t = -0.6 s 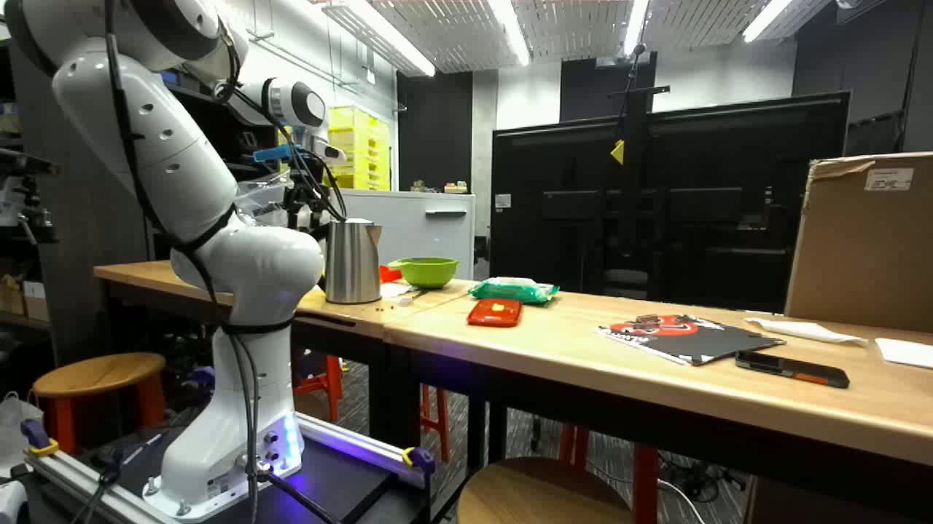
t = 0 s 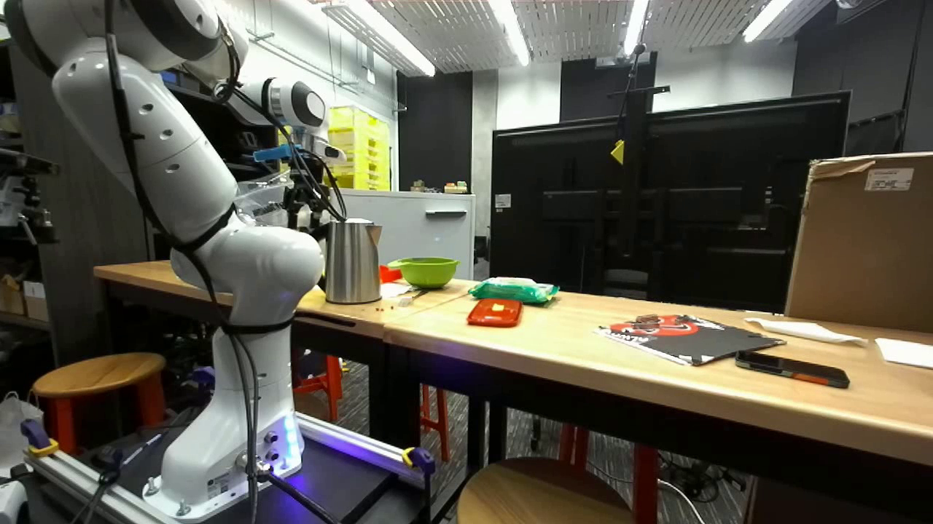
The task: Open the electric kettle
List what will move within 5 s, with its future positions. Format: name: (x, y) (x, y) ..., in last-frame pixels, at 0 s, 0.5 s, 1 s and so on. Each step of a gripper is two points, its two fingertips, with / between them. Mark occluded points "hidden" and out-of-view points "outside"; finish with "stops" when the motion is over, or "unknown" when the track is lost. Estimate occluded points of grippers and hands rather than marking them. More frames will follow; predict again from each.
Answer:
gripper: (314, 229)/(293, 228) (314, 229)/(294, 229) (326, 226)/(303, 228) (334, 217)/(310, 219) (329, 213)/(317, 214) (325, 213)/(325, 213) (342, 210)/(341, 210) (351, 207)/(351, 207) (348, 196)/(348, 196) (339, 200)/(339, 200) (339, 204)/(339, 204)

